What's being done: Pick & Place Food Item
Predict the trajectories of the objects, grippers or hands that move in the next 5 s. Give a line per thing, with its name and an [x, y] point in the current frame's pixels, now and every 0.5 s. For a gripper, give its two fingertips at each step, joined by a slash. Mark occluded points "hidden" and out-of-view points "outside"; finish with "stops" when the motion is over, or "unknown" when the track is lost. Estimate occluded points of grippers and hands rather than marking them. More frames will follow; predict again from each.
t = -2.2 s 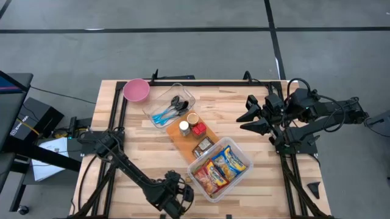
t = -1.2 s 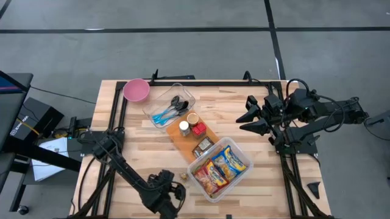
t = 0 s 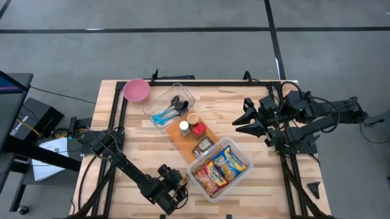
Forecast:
small glass spice shaker: [183, 179] [182, 178] [175, 168] [184, 156] [194, 154] [195, 156] [195, 157] [195, 158] [197, 159] [196, 152] [191, 134]
robot's left gripper: [179, 171]/[187, 182] [181, 171]/[186, 177] [176, 172]/[180, 178] [183, 149]/[184, 156] [198, 156]/[196, 163] [198, 158]/[197, 164] [198, 158]/[197, 165] [198, 158]/[197, 164] [195, 160]/[195, 172] [163, 193]/[165, 200] [154, 161]/[154, 161]
robot's right gripper: [236, 130]/[233, 125] [235, 131]/[232, 126] [240, 142]/[236, 137] [234, 156]/[228, 149] [217, 165]/[206, 150] [202, 165]/[192, 150] [201, 164]/[194, 152] [200, 162]/[195, 154] [201, 163]/[197, 155] [201, 156]/[197, 148] [193, 136]/[192, 129]

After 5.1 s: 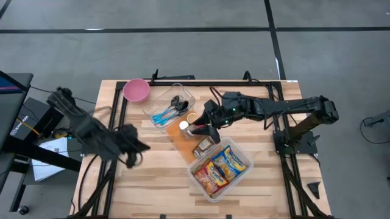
small glass spice shaker: [190, 131] [186, 125] [172, 137] hidden hidden hidden hidden hidden hidden hidden hidden
robot's left gripper: [151, 151]/[151, 151] [145, 119]/[145, 119] [147, 114]/[147, 114] [150, 119]/[150, 120] [151, 122]/[151, 122] [152, 124]/[152, 124] stops
robot's right gripper: [192, 133]/[192, 127] [189, 121]/[190, 117] [172, 137]/[173, 130] [176, 148]/[179, 142] [180, 147]/[182, 141] [182, 148]/[185, 142] [183, 146]/[187, 140] [184, 146]/[188, 141] [184, 142]/[188, 137] stops

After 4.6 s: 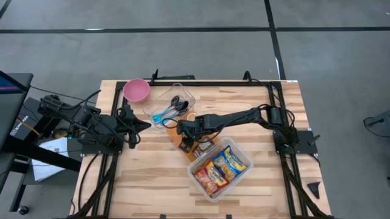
robot's left gripper: [152, 125]/[152, 125] [152, 126]/[152, 126] [152, 127]/[152, 127] [152, 127]/[152, 127] [152, 124]/[152, 124] [160, 122]/[160, 122] [159, 121]/[159, 121] [153, 129]/[153, 129] stops
robot's right gripper: [185, 141]/[189, 135] [183, 142]/[187, 135] [183, 146]/[187, 139] [186, 137]/[191, 130] [215, 117]/[215, 117] [227, 124]/[227, 124] [234, 124]/[234, 124] [236, 121]/[236, 121] stops

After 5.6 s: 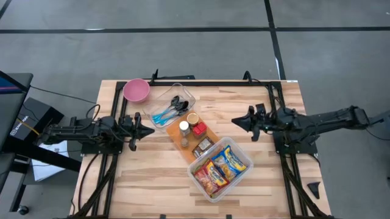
robot's right gripper: [232, 120]/[232, 120] [236, 124]/[236, 124] [243, 132]/[243, 132] stops

